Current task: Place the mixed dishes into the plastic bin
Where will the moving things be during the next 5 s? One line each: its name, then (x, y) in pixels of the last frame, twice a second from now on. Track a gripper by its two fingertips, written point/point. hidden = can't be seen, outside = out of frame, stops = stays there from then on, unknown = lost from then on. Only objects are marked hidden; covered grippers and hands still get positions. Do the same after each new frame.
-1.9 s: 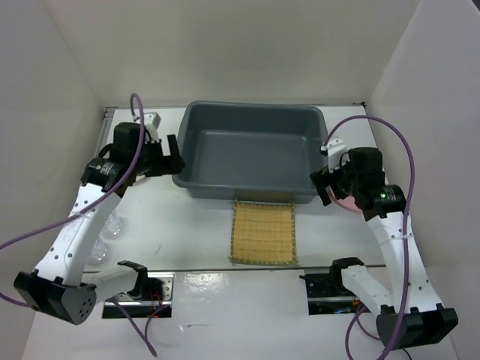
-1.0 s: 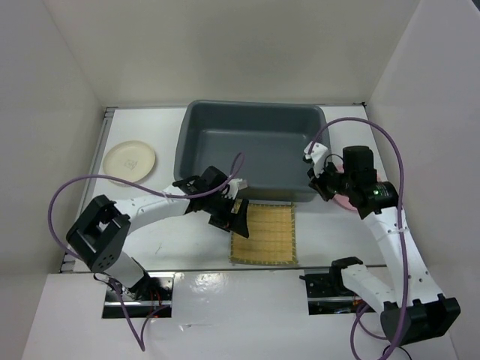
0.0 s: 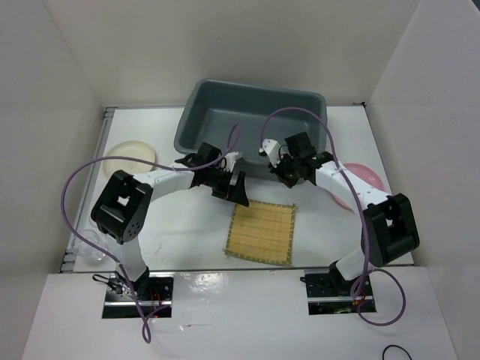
square yellow bamboo mat: (261, 232) (261, 231) (261, 230) (264, 231) (265, 230) (266, 221) (275, 141) (262, 107) (271, 129) (277, 139) (275, 139)
robot's left gripper: (233, 201)/(247, 205) (220, 222)/(236, 224) (220, 251)/(237, 247) (233, 244)/(246, 239) (241, 239)/(243, 238) (243, 229)/(243, 229) (257, 153)/(258, 153) (246, 117)/(246, 116) (258, 138)/(258, 138) (256, 154)/(266, 141) (244, 131)/(256, 118)
robot's right gripper: (280, 180)/(280, 180) (277, 196)/(277, 196) (289, 223)/(289, 223) (287, 217)/(287, 217) (284, 215)/(284, 215) (313, 179)/(313, 179) (344, 187)/(344, 187) (353, 184)/(353, 184) stops

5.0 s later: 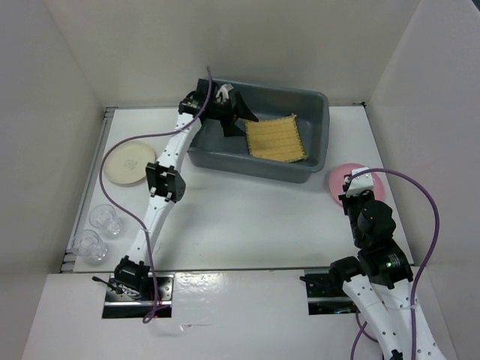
cream plate: (129, 162) (129, 162) (129, 162) (129, 162) (129, 162) (161, 140) (222, 97) (270, 116) (275, 134) stops
robot's left gripper: (246, 134)/(257, 121) (179, 111)/(198, 97) (106, 137)/(122, 118) (95, 192)/(107, 172) (111, 191)/(121, 172) (115, 167)/(115, 167) (166, 57)/(166, 57) (247, 128)/(247, 128) (251, 144)/(256, 139) (234, 120)/(253, 110) (187, 85)/(214, 77)
robot's right gripper: (351, 184)/(354, 184) (349, 184)/(353, 184) (348, 184)/(353, 184) (347, 185)/(352, 184) (346, 185)/(351, 184) (346, 185)/(351, 184) (346, 185)/(351, 184) (347, 185)/(353, 184) (347, 185)/(354, 184) (343, 179)/(368, 172) (334, 202)/(350, 188)

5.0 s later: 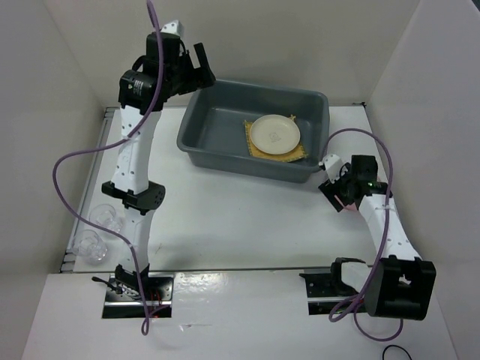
pink plate: (356, 187) (357, 187) (360, 189) (342, 145) (306, 127) (277, 125) (274, 127) (275, 130) stops
clear plastic cup: (106, 220) (106, 220) (106, 220) hidden (106, 220) (106, 220) (106, 220) (106, 220) (105, 220) (107, 205) (117, 144)
robot's left gripper: (187, 85)/(214, 77) (193, 119)/(221, 115) (185, 126)/(214, 122) (183, 127)/(211, 122) (134, 150)/(159, 134) (106, 164)/(131, 145) (99, 180)/(124, 161) (95, 195)/(117, 174) (104, 214)/(125, 195) (113, 209)/(123, 201) (115, 179)/(115, 179)
robot's right gripper: (334, 202)/(350, 188) (331, 215)/(344, 203) (341, 206)/(341, 206) (357, 157)/(357, 156) (279, 142)/(279, 142) (257, 137)/(257, 137) (265, 146)/(265, 145) (271, 141)/(287, 122) (299, 181)/(318, 164) (306, 189)/(327, 174) (321, 194)/(348, 182)

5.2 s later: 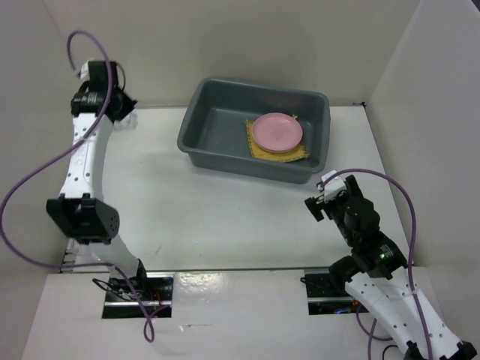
clear plastic cup: (122, 117) (181, 104) (202, 133) (207, 139) stops
clear plastic cup: (91, 245) (91, 245) (91, 245) (91, 245) (91, 245) hidden hidden hidden (133, 123) (214, 123) (235, 144)
robot's left gripper: (130, 110)/(130, 110) (211, 124)/(211, 124) (208, 141)/(221, 139) (134, 123)/(161, 109) (94, 223)/(106, 198) (93, 238)/(101, 215) (87, 241)/(94, 220) (87, 216)/(87, 216) (142, 85)/(142, 85) (231, 124)/(231, 124) (242, 146)/(243, 146)

